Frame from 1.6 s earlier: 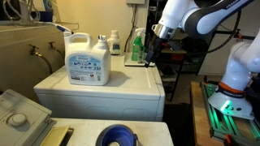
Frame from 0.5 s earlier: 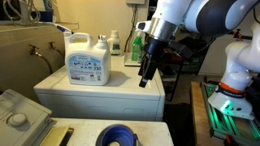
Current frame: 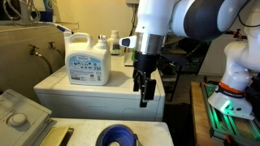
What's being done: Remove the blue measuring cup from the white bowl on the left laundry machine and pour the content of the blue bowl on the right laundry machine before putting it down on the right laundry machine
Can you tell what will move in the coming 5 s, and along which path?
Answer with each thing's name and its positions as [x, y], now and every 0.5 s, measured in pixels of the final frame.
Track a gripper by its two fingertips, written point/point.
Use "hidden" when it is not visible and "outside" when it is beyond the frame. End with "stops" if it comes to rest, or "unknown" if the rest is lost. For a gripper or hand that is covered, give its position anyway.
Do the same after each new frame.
blue measuring cup: [117, 140] [117, 140] [117, 140] [117, 140] [117, 140] [117, 140] [117, 141] [118, 142] [118, 143] [114, 133] [113, 117]
black tape roll: [114, 144] [114, 144] [114, 144] [114, 144] [114, 144] [114, 144] [114, 144] [117, 144] [120, 144] [116, 138] [115, 123]
gripper: [135, 91]/[142, 105] [138, 108]/[148, 127] [135, 126]/[137, 136] [128, 120]/[126, 129] [130, 124]/[127, 133] [128, 126]/[125, 134] [127, 130]/[125, 136] [127, 130]/[126, 135] [125, 130]/[125, 131] [118, 120]/[118, 121] [120, 98]/[120, 99]

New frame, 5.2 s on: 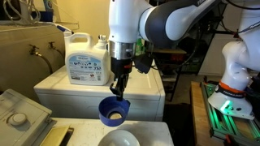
blue measuring cup: [114, 111] [121, 101] [129, 91] [132, 70] [130, 58] [129, 55] [133, 55] hidden hidden hidden hidden
black tape roll: [115, 116] [122, 105] [129, 94] [132, 74] [131, 62] hidden hidden hidden hidden [132, 73] [132, 73]
gripper: [119, 99]/[119, 99] [127, 87]/[126, 88] [139, 82]/[139, 83] [138, 64]/[138, 64] [137, 49]/[137, 50] [135, 48]/[134, 48] [137, 46]/[137, 47] [143, 47]/[142, 48] [139, 48]/[139, 48] [137, 47]/[137, 48] [137, 46]/[137, 47]

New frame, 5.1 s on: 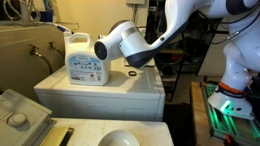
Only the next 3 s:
blue measuring cup: hidden [136, 59] [134, 64] [131, 64] [128, 60] [124, 62] [125, 65]
gripper: [138, 45]/[137, 46] [141, 48]/[140, 49] [138, 57]/[137, 57] [137, 57]/[136, 57] [136, 54]/[135, 54] [131, 60]/[130, 60] [130, 59]/[124, 58]

